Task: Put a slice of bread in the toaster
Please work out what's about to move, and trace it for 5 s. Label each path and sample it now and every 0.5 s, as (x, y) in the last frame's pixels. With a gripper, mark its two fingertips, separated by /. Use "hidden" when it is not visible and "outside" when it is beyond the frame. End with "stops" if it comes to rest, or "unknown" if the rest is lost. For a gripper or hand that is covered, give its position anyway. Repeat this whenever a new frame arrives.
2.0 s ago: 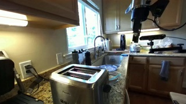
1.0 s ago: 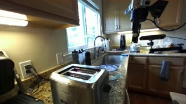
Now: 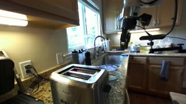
gripper: (125, 48)/(123, 49) (121, 53)/(118, 55) (119, 58)/(115, 61) (116, 62)/(112, 66) (113, 64)/(107, 68) (110, 64)/(104, 68) (110, 65)/(104, 68) (109, 67)/(103, 71) (107, 69)/(100, 72) (108, 70)/(101, 73) (109, 71)/(103, 75)

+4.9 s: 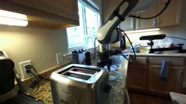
slice of bread: hidden hidden hidden hidden hidden hidden (103, 66) (102, 64) (101, 62) (101, 60) (99, 57)
gripper: (109, 71)/(102, 74) (110, 72)/(103, 76) (109, 74)/(105, 77) (107, 75)/(106, 76) (106, 74)/(105, 75) (105, 69)/(104, 69) (106, 65)/(105, 65) (107, 61)/(106, 62) (106, 59)/(105, 60) (104, 58)/(103, 58) (102, 55)/(101, 55)

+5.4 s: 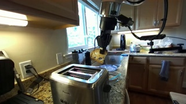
slice of bread: (99, 56) (98, 56) (97, 56) (96, 56) (95, 56) (94, 58) (90, 61) (87, 65) (85, 67) (84, 67) (84, 68)
gripper: (103, 53)/(102, 53) (102, 53)/(101, 54) (102, 53)/(101, 54) (101, 52)/(100, 53) (99, 53)/(98, 53) (98, 55)/(97, 55) (95, 58)/(94, 59) (92, 61)/(91, 62) (91, 64)/(90, 65) stops

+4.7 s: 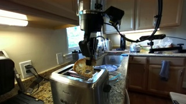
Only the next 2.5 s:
slice of bread: (84, 68) (83, 68) (80, 70) (79, 74) (80, 79) (80, 79)
gripper: (90, 64)/(89, 65) (89, 64)/(88, 65) (85, 67)/(84, 68) (84, 68)/(82, 70) stops

